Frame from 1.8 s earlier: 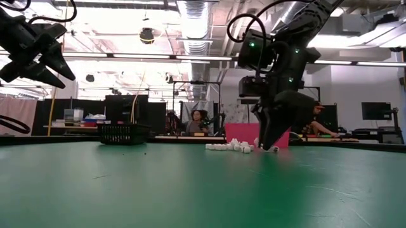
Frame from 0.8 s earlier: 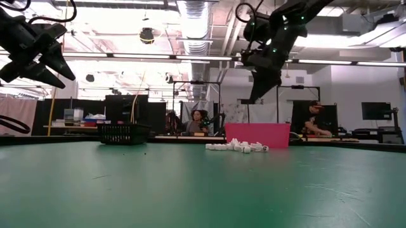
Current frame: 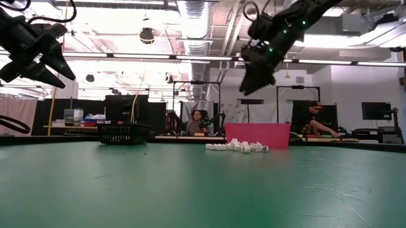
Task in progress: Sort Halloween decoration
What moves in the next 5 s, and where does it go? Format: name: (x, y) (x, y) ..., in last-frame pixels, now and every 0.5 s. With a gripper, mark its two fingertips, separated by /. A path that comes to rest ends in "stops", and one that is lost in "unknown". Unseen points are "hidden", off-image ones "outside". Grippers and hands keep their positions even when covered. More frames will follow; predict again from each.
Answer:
white toy bone: (259, 148) (259, 148) (259, 148) (259, 148) (259, 140) (251, 121) hidden hidden hidden hidden hidden
robot's right gripper: (239, 92)/(244, 96) (246, 123)/(247, 125) (255, 139)/(256, 140) (257, 152)/(259, 152) (260, 150)/(260, 150) (244, 118)/(245, 119) (246, 113)/(248, 113) (236, 109)/(243, 111) (227, 124)/(229, 124) (232, 147)/(235, 145) (238, 150)/(238, 150)

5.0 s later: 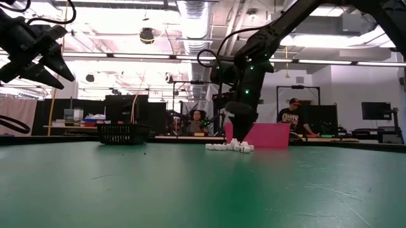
white toy bone: (231, 145) (224, 129) (237, 116) (250, 103) (247, 104) (246, 104) hidden hidden hidden hidden hidden
robot's left gripper: (64, 87)/(73, 81) (64, 87)/(73, 81) (64, 88)/(73, 81) (64, 88)/(73, 81) (63, 88)/(73, 81) (63, 88)/(72, 81) (64, 88)/(73, 80) (66, 87)/(75, 78) (75, 77)/(83, 66) (69, 81)/(77, 69) (72, 80)/(79, 69)
robot's right gripper: (238, 150)/(238, 150) (229, 132)/(229, 132) (233, 100)/(233, 100) (253, 102)/(254, 103) (249, 104)/(252, 104) (249, 104)/(251, 104) (255, 114)/(260, 114) (228, 93)/(234, 96) (209, 1)/(213, 8) outside (233, 41)/(238, 47)

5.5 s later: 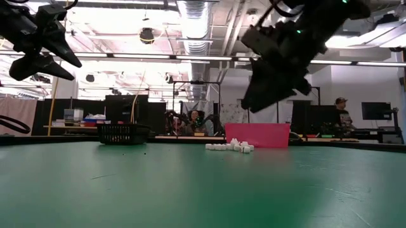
white toy bone: (245, 148) hidden hidden (218, 104) (220, 24) (250, 76) hidden hidden hidden hidden hidden
robot's left gripper: (74, 78)/(81, 67) (73, 80)/(81, 70) (73, 80)/(81, 70) (59, 89)/(68, 78) (60, 89)/(66, 78) (57, 90)/(64, 81) (68, 84)/(76, 77) (69, 83)/(77, 76) (71, 80)/(80, 73) (70, 82)/(79, 75) (70, 83)/(78, 76)
robot's right gripper: (241, 106)/(250, 111) (231, 140)/(247, 143) (242, 154)/(244, 155) (219, 114)/(221, 116) (220, 4)/(221, 6) (249, 72)/(250, 73) (255, 119)/(261, 119) (238, 102)/(249, 108) (256, 87)/(263, 92) (246, 129)/(243, 128) (247, 148)/(242, 145)

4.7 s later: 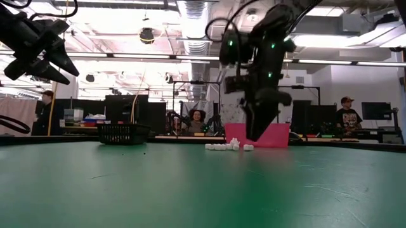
white toy bone: (249, 148) (246, 148) (246, 148) (235, 117) (225, 97) (234, 99) (244, 101) hidden hidden hidden hidden
robot's right gripper: (251, 141)/(247, 138) (246, 148)/(241, 146) (251, 157)/(249, 155) (246, 133)/(246, 133) (226, 98)/(227, 98) (231, 96)/(232, 97) (254, 107)/(256, 108) (250, 107)/(261, 110) (227, 109)/(239, 113) (230, 140)/(244, 141) (237, 148)/(242, 148)

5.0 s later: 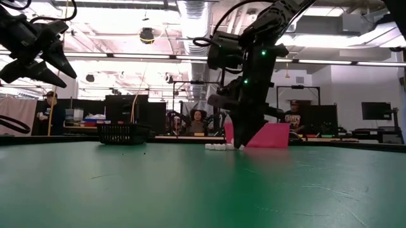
white toy bone: (237, 144) (241, 126) (244, 108) hidden hidden hidden hidden hidden hidden hidden hidden
robot's right gripper: (237, 148)/(242, 148) (231, 122)/(233, 123) (241, 110)/(243, 110) (249, 112)/(260, 113) (228, 111)/(237, 113) (223, 123)/(234, 126) (221, 130)/(233, 132) (220, 146)/(234, 148) (227, 150)/(229, 150) (218, 111)/(219, 111) (252, 111)/(257, 112)

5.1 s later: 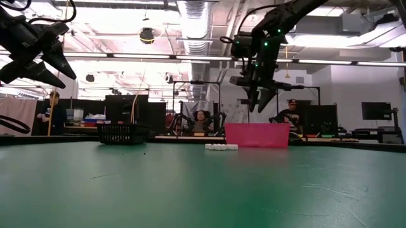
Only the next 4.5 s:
white toy bone: (232, 147) (232, 147) (232, 147) (233, 147) (230, 148) (232, 111) (249, 96) hidden hidden hidden
robot's right gripper: (251, 111)/(258, 112) (229, 105)/(236, 109) (228, 128)/(229, 129) (231, 150)/(231, 150) (236, 154)/(236, 154) (224, 114)/(224, 114) (253, 100)/(254, 100) (254, 116)/(264, 117) (253, 115)/(262, 117) (222, 104)/(228, 108)

